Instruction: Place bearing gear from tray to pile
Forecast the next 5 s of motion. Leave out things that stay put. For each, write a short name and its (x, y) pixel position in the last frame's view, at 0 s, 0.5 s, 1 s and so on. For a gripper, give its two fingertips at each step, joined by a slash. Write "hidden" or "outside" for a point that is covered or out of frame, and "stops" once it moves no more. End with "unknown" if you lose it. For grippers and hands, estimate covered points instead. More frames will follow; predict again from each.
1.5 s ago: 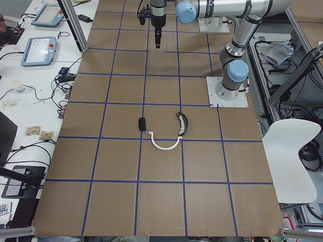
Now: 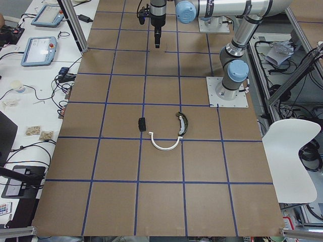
robot's left gripper: (158, 48)/(158, 38) (157, 48)/(158, 38) (157, 48)/(158, 38) (157, 48)/(158, 38) (156, 51)/(156, 41) (153, 56)/(152, 46) (147, 58)/(147, 48) (140, 57)/(142, 48) (139, 56)/(142, 48) stops
robot's right gripper: outside outside (154, 4)/(155, 2) (148, 39)/(148, 37) (148, 47)/(148, 45) (147, 44)/(147, 38) (144, 22)/(144, 16) outside outside outside outside

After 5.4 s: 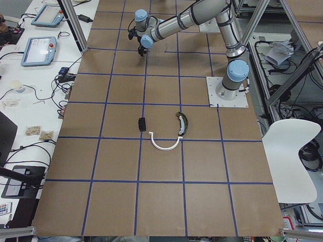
small black bearing gear: (145, 52) (145, 52) (144, 52) (138, 55) (136, 81) (145, 107) (155, 122) (158, 125) (161, 128) stops
robot's left gripper: (142, 57)/(145, 50) (143, 56)/(145, 52) (144, 53)/(145, 51) (138, 57)/(138, 54) (133, 78)/(134, 75) (145, 111)/(145, 108) (160, 126)/(160, 123) (163, 129)/(162, 125) (161, 129)/(160, 124) (151, 125)/(151, 112) (137, 102)/(139, 90)
robot's right gripper: outside outside outside outside outside outside outside (153, 12)/(153, 11) (150, 40)/(150, 38) (150, 44)/(150, 42) (149, 44)/(149, 40)

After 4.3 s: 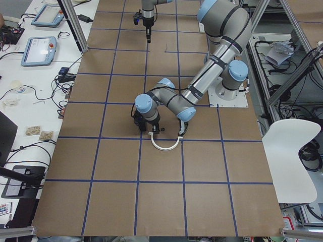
small black bearing gear: (149, 42) (150, 46) (150, 51) (151, 55) (151, 55) (151, 55) (151, 55) (151, 55) (150, 56) (145, 60) (141, 63)
robot's left gripper: (159, 130)/(158, 120) (141, 112)/(143, 100) (135, 90)/(137, 79) (136, 67)/(138, 57) (141, 54)/(144, 45) (144, 55)/(147, 47) (147, 58)/(150, 50) (148, 59)/(151, 53) (149, 60)/(151, 55) (149, 57)/(149, 55) (141, 64)/(142, 62)
robot's right gripper: (150, 43)/(150, 42) (150, 44)/(150, 42) (146, 38)/(147, 33) (148, 7)/(149, 2) outside outside outside stops

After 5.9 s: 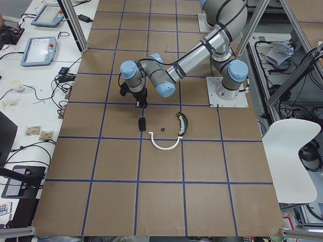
small black bearing gear: (145, 106) (156, 121) (159, 124) (160, 124) stops
robot's left gripper: (145, 108)/(146, 105) (157, 123)/(158, 120) (159, 125)/(160, 121) (161, 126)/(161, 123) (161, 127)/(162, 122) (159, 129)/(161, 115) (160, 125)/(161, 111) (160, 124)/(161, 113) (156, 121)/(158, 108) (144, 92)/(147, 80) (146, 64)/(149, 52)

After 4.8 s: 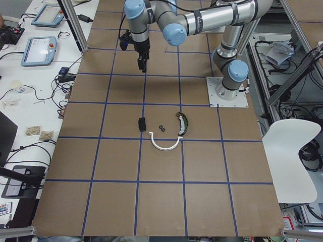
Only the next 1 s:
robot's left gripper: (145, 73)/(148, 61) (149, 55)/(151, 44) (154, 45)/(156, 35)

